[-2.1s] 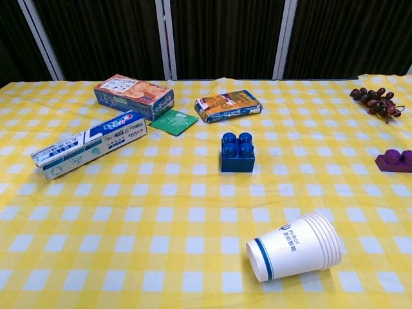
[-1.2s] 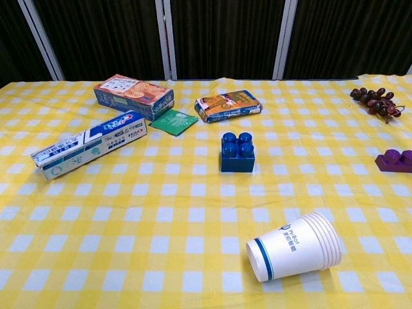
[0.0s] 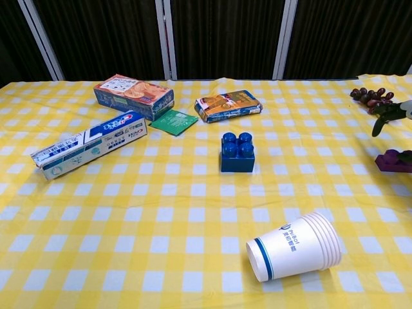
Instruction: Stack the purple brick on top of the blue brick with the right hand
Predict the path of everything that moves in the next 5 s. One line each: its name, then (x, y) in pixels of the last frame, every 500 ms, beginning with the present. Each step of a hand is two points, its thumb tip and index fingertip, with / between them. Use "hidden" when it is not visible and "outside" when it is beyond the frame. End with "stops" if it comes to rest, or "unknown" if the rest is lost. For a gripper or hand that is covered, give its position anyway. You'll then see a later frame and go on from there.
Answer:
purple toy brick: (397, 162) (397, 162) (397, 162) (397, 162) (397, 162) (397, 162) (397, 158) (375, 147) (322, 139) (276, 137) (252, 138)
right robot hand: (398, 156)/(374, 135) (395, 167)/(371, 146) (397, 168)/(379, 151) (397, 168)/(383, 154) (398, 165)/(385, 153) (397, 165)/(385, 153) (396, 162)/(385, 150) (376, 153)/(363, 140) (324, 144)/(309, 133) (277, 142)/(263, 130) (253, 143)/(241, 131)

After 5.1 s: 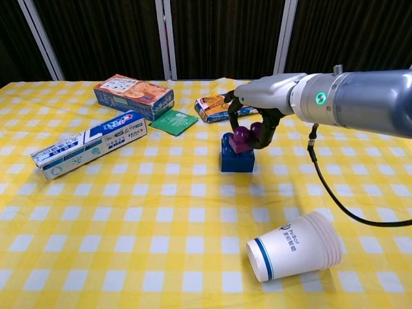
purple toy brick: (247, 138) (241, 138) (237, 137) (238, 140) (238, 142) (242, 140) (243, 145) (245, 147) (250, 150) (248, 155) (240, 151)
right robot hand: (248, 143)/(236, 131) (243, 144)/(231, 130) (238, 143)/(226, 129) (239, 145)/(228, 132) (239, 147)/(229, 135) (243, 144)/(232, 131) (245, 151)/(234, 136) (247, 153)/(236, 138) (257, 158)/(243, 140) (257, 165)/(241, 145) (256, 170)/(231, 142)

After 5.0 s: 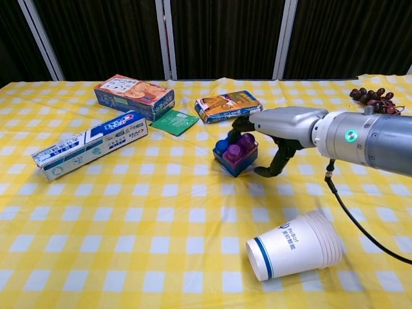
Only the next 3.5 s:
purple toy brick: (240, 151) (245, 143) stops
right robot hand: (256, 170)/(231, 142) (259, 148)/(234, 105) (265, 157)/(242, 129) (270, 158)/(248, 133) (268, 161)/(246, 134) (264, 157)/(242, 132) (313, 131)/(286, 98) outside

